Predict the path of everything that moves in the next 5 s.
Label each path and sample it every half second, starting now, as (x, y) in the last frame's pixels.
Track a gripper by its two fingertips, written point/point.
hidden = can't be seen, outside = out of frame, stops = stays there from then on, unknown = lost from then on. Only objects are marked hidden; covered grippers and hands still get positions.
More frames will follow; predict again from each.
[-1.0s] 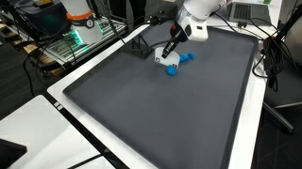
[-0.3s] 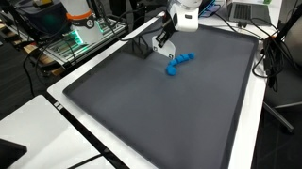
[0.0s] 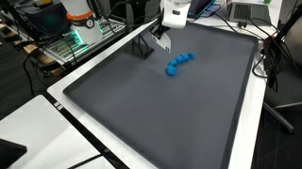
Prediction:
white dough scraper: (161, 41) (155, 38) (150, 37) (147, 40) (146, 44) (145, 46) (145, 48) stops
gripper: (158, 38)/(158, 38) (153, 33)/(154, 32) (149, 29)/(150, 29) (147, 33)/(148, 33) (147, 38)/(148, 38) (148, 41)/(148, 41) (147, 44)/(148, 44) stops

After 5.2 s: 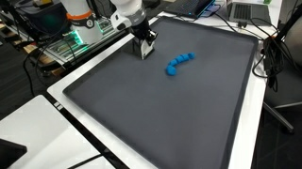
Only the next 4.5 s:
gripper: (149, 44)/(150, 44) (149, 44)/(150, 44) (142, 45)/(150, 47) (139, 43)/(154, 47) (139, 41)/(154, 45) (137, 37)/(152, 41) (133, 33)/(150, 37) (138, 22)/(159, 19) (152, 11)/(173, 3) (166, 11)/(182, 0)

